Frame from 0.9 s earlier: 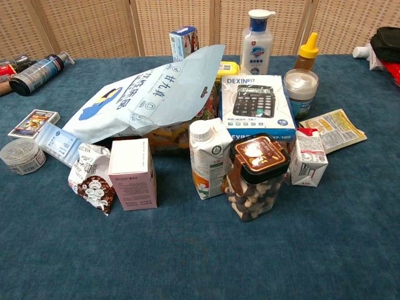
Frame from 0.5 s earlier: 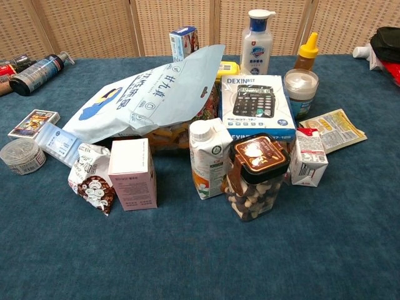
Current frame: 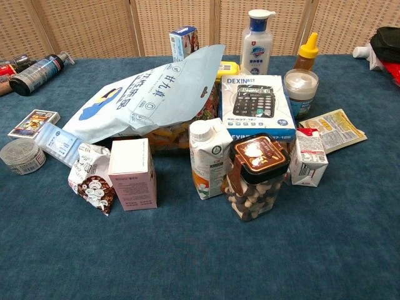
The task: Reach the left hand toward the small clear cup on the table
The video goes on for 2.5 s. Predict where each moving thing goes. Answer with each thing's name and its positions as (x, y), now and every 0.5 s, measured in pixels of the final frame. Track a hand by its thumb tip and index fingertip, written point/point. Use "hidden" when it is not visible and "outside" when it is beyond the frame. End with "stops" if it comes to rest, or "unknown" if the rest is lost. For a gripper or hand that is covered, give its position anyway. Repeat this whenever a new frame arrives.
small clear plastic cup: (23, 156) (23, 156) (23, 156) (11, 143) (4, 136) hidden
left robot hand: outside (0, 153)/(16, 123) (0, 159)/(37, 132) (0, 152)/(20, 124) (0, 147)/(9, 120) outside

